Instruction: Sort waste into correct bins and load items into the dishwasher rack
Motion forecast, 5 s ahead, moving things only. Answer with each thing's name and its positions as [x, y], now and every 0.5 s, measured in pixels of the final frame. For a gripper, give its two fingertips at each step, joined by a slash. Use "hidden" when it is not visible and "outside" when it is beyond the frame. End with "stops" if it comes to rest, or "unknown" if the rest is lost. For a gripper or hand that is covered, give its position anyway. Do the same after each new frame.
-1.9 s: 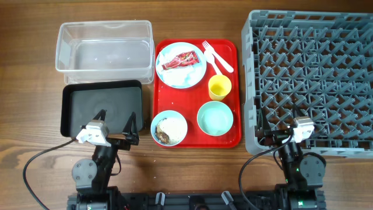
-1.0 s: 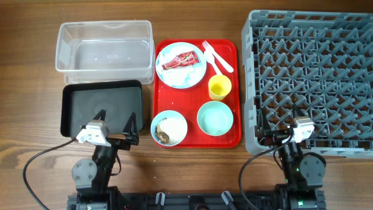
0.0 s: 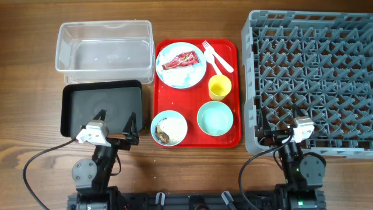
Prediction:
robot's left gripper: [105, 111]/[133, 113] [105, 111]/[133, 113] [105, 111]/[133, 113] [103, 109]/[132, 112] [102, 107]/[132, 111] [99, 105]/[130, 110] [92, 84]/[125, 86] [142, 68]/[171, 77] [168, 61]/[193, 77] [174, 44]/[195, 61] [173, 59]/[189, 76]
robot's right gripper: [261, 109]/[292, 105] [261, 109]/[292, 105] [261, 109]/[292, 105] [256, 110]/[286, 102] [255, 111]/[286, 101] [256, 111]/[288, 99] [257, 102]/[290, 90] [254, 90]/[285, 82] [245, 92]/[272, 84] [244, 99]/[270, 92] [244, 100]/[270, 93]

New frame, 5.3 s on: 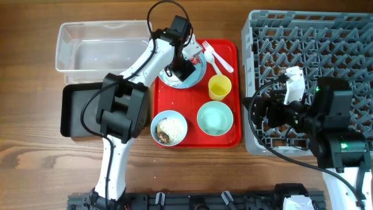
red candy wrapper: [183, 61] hidden hidden hidden hidden hidden [79, 8] stops
large crumpled white napkin: [177, 75] [171, 63] [146, 46] [111, 51] [108, 55] stops
small crumpled white napkin: hidden hidden [152, 46] [130, 48] [140, 50] [140, 50] [140, 50] [140, 50] [140, 50] [140, 50] hidden
yellow cup: [220, 88] [220, 88] [220, 88] [220, 88] [220, 88] [220, 88] [220, 88] [220, 88] [220, 88] [218, 86] [205, 74]
robot's left gripper: [175, 63]/[187, 76] [182, 61]/[182, 61] [136, 15]/[136, 15] [115, 38]/[135, 37] [117, 38]/[134, 37] [119, 32]/[135, 30] [124, 38]/[139, 37] [179, 58]/[195, 60] [207, 80]/[221, 83] [211, 85]/[211, 85] [196, 72]/[196, 72]
robot's right gripper: [244, 100]/[270, 93] [244, 100]/[269, 93] [244, 100]/[269, 93] [244, 100]/[269, 93] [244, 100]/[269, 93] [244, 100]/[269, 93] [244, 100]/[270, 93] [244, 100]/[270, 93] [244, 100]/[270, 93] [244, 100]/[270, 93] [241, 89]/[264, 86]

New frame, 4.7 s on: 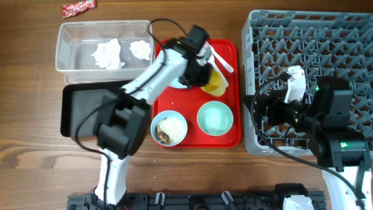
yellow cup: [213, 83] [198, 67] [202, 64] [207, 66] [215, 65] [244, 64] [276, 75] [274, 92] [272, 108] [268, 117] [266, 118]
robot's left gripper: [205, 84]/[205, 84] [194, 71]/[194, 71] [201, 67]/[201, 67] [210, 72]/[210, 72] [210, 72]/[210, 70] [205, 69]/[205, 65] [189, 77]/[197, 76] [176, 74]/[188, 76] [174, 75]/[187, 76] stops
robot's right gripper: [244, 97]/[270, 93] [229, 81]/[243, 71] [220, 82]/[227, 71] [216, 76]/[222, 65] [214, 74]/[218, 67] [260, 58]/[266, 58] [293, 78]/[307, 87] [278, 102]/[297, 109] [268, 105]/[286, 110] [264, 108]/[287, 114] [269, 86]/[294, 93]

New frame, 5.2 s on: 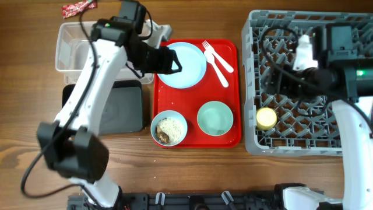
light blue bowl: [169, 128] [169, 128] [169, 128] [168, 122] [167, 114] [162, 107] [140, 103] [118, 100] [108, 91] [110, 90] [112, 89]
rice and brown food scraps: [169, 131] [169, 131] [169, 131] [168, 124] [167, 117] [162, 110] [137, 110] [113, 109] [101, 114] stops
robot's left gripper: [165, 69]/[181, 70] [177, 88]/[196, 89] [179, 110]/[189, 108] [179, 122]/[187, 118] [183, 119]/[183, 119] [165, 98]/[165, 98] [123, 91]/[123, 91] [115, 89]/[115, 88] [100, 81]/[100, 81] [99, 79]/[99, 79] [104, 78]/[104, 78]
robot's right gripper: [261, 84]/[285, 89] [253, 81]/[276, 85] [245, 83]/[267, 86] stops

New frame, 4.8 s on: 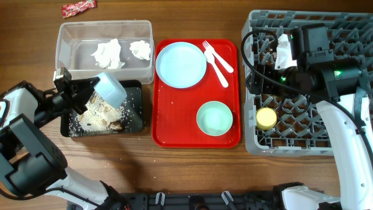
light blue bowl: [110, 90] [114, 87] [138, 78] [167, 96] [180, 109] [180, 110] [179, 107] [179, 105] [190, 96] [244, 59] hidden
robot's left gripper: [99, 79]/[99, 79] [104, 78]/[104, 78] [135, 72]/[135, 72] [187, 98]/[187, 98] [196, 110]/[198, 111] [180, 105]/[190, 105] [138, 83]/[152, 79] [121, 81]/[137, 74] [113, 83]/[142, 71] stops
robot's right gripper: [246, 83]/[269, 86] [246, 83]/[269, 86] [246, 83]/[269, 86] [246, 83]/[269, 86] [246, 83]/[269, 86] [235, 80]/[258, 82] [191, 92]/[205, 90] [191, 101]/[200, 98] [195, 99]/[196, 99] [256, 63]/[256, 63] [313, 20]/[313, 20]

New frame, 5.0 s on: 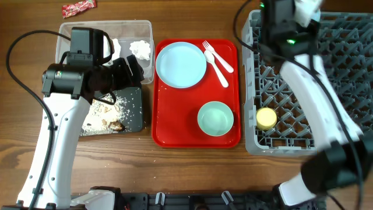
light blue bowl: hidden hidden [278, 28] [270, 34] [263, 38] stops
mint green bowl: [215, 118] [215, 118] [215, 118] [215, 118] [215, 118] [215, 118] [215, 118] [223, 102] [232, 82] [251, 67] [296, 70]
robot's right gripper: [313, 20]/[313, 20] [293, 20]/[293, 20] [276, 25]/[283, 21] [255, 18]/[273, 10] [223, 27]/[238, 16] [210, 68]/[239, 58] [213, 107]/[230, 100] [219, 107]/[230, 104] [226, 107]/[226, 107] [295, 66]/[295, 66] [303, 75]/[304, 75]

